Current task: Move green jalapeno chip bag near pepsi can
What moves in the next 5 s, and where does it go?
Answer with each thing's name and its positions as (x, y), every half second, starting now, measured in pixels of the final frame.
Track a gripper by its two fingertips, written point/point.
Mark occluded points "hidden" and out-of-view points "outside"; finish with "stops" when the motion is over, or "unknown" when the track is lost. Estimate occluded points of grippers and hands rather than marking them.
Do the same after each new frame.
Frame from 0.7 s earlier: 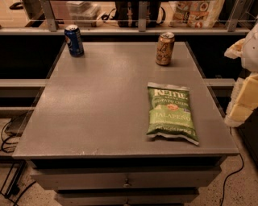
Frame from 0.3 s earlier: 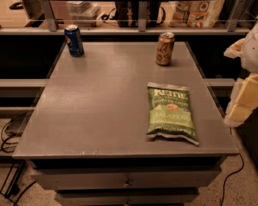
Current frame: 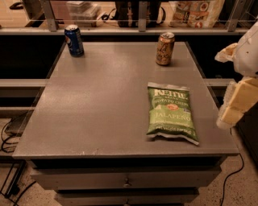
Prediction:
green jalapeno chip bag: (171, 112) (171, 112) (171, 112) (171, 112) (172, 112) (172, 109) (173, 102) (162, 81) (148, 66) (137, 58) (122, 54)
robot gripper: (216, 58)/(221, 126) (189, 68)/(197, 133) (171, 77)/(178, 137) (172, 84)/(175, 139) (173, 93)/(174, 135) (173, 98)/(174, 125) (173, 93)/(176, 111) (164, 70)/(167, 91) (151, 55)/(153, 76) (141, 47)/(142, 68) (127, 46)/(126, 64)

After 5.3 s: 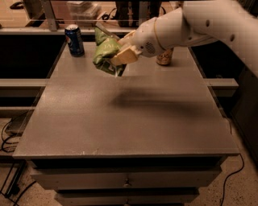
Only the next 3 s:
green jalapeno chip bag: (109, 51) (101, 49) (98, 51) (96, 51) (94, 50) (92, 51) (91, 51)
robot gripper: (115, 46)/(113, 61) (107, 46)/(104, 59) (102, 48)/(100, 58) (98, 47)/(95, 57) (95, 46)/(91, 56) (92, 44)/(87, 57) (92, 40)/(81, 62)

